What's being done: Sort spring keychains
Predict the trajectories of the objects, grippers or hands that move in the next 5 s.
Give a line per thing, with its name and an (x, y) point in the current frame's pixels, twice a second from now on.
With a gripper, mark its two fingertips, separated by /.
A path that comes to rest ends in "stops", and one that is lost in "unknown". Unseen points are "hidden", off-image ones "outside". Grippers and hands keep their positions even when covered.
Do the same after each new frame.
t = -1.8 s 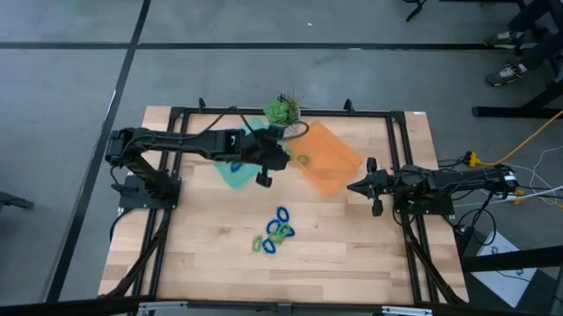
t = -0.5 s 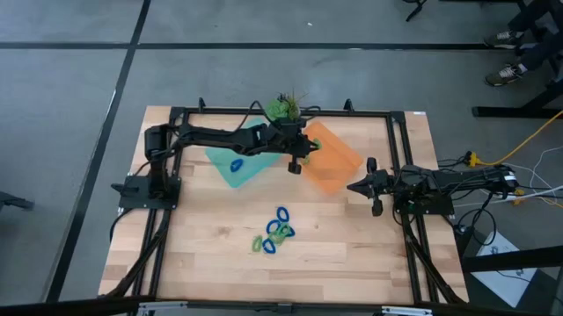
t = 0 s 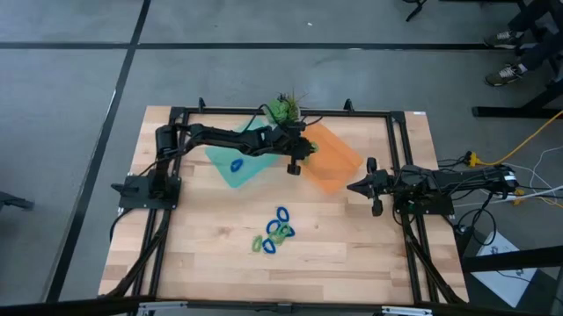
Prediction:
green spring keychain: (313, 148) (311, 147) (316, 159) (318, 164) stops
robot's left gripper: (314, 150)/(314, 152) (313, 148)/(313, 152) (313, 146)/(313, 155) (317, 157)/(315, 167) (317, 178)/(313, 188) (302, 187)/(298, 197) (274, 215)/(269, 225) (256, 232)/(251, 241) (244, 237)/(240, 246) (243, 240)/(239, 248) (249, 235)/(245, 243)

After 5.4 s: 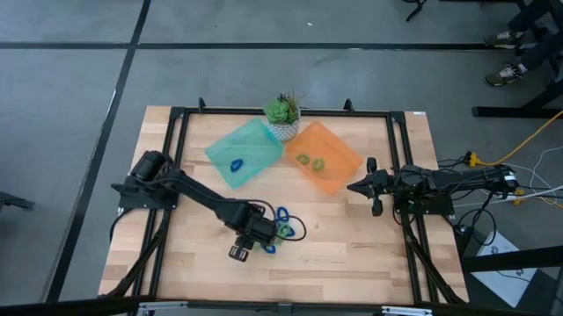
green spring keychain: (257, 243) (257, 243) hidden hidden hidden hidden hidden hidden (279, 187) (289, 169) (299, 156)
robot's left gripper: (253, 234)/(250, 242) (259, 234)/(256, 241) (259, 234)/(257, 242) (258, 233)/(257, 238) (254, 232)/(253, 234) (247, 229)/(246, 231) (253, 221)/(252, 223) (262, 195)/(261, 197) (276, 184)/(276, 186) (289, 164)/(289, 166) (303, 150)/(303, 152)

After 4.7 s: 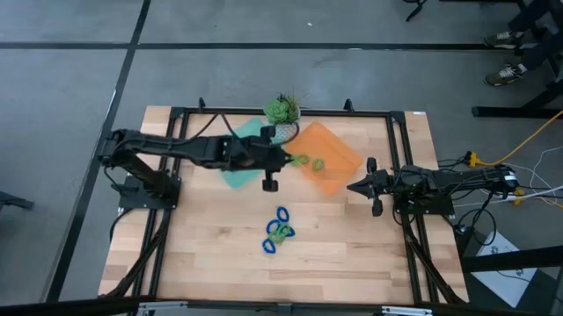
green spring keychain: (294, 161) (303, 152) (312, 144) (317, 138) (312, 142) (308, 150) stops
robot's left gripper: (293, 156)/(293, 158) (309, 144)/(310, 146) (318, 138)/(318, 140) (317, 138)/(318, 139) (315, 137)/(316, 142) (318, 144)/(318, 152) (314, 165)/(313, 170) (291, 197)/(288, 202) (266, 226)/(263, 230) (260, 233)/(257, 237) (272, 218)/(270, 223)

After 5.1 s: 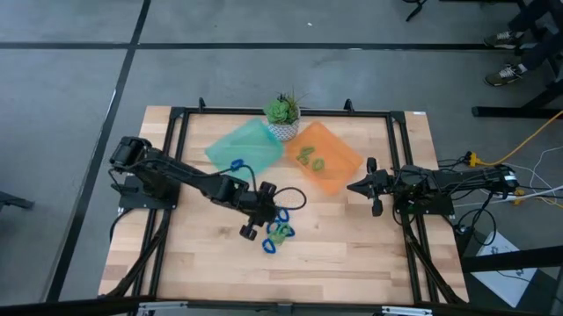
blue spring keychain: (282, 214) (282, 214) (282, 214) (282, 214) (283, 214) (284, 215) (284, 215) hidden (286, 201) (281, 190) (271, 179)
robot's left gripper: (274, 215)/(272, 220) (273, 214)/(270, 218) (278, 210)/(274, 213) (280, 213)/(276, 215) (281, 212)/(277, 213) (284, 217)/(280, 219) (279, 215)/(276, 218) (280, 212)/(279, 213) (283, 205)/(283, 207) (281, 195)/(281, 197) (272, 183)/(272, 184)

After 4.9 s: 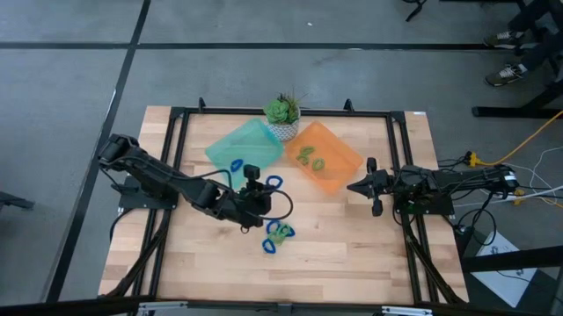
blue spring keychain: (274, 183) (260, 163) (248, 150) hidden hidden (251, 151) (254, 148) stops
robot's left gripper: (274, 186)/(274, 188) (262, 168)/(262, 169) (250, 153)/(250, 154) (245, 152)/(246, 153) (245, 152)/(245, 153) (243, 149)/(245, 151) (246, 154)/(249, 160) (258, 185)/(259, 191) (264, 218)/(263, 225) (254, 245)/(251, 251) (259, 242)/(256, 248)

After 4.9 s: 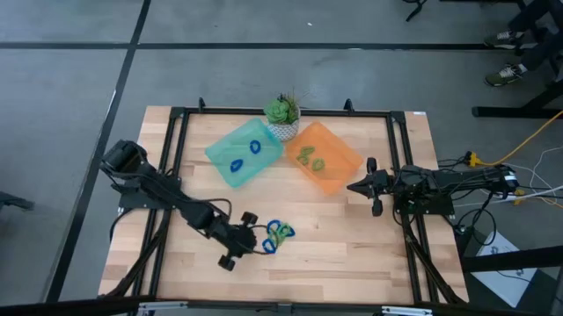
blue spring keychain: (268, 246) (268, 246) hidden hidden hidden hidden hidden (249, 219) (244, 209) (238, 194) (234, 183)
robot's left gripper: (257, 246)/(254, 252) (265, 246)/(261, 251) (269, 248)/(265, 253) (270, 250)/(266, 255) (267, 246)/(265, 248) (262, 245)/(262, 245) (257, 238)/(256, 239) (253, 226)/(253, 226) (246, 209)/(246, 210) (242, 194)/(242, 195) (240, 178)/(240, 179)

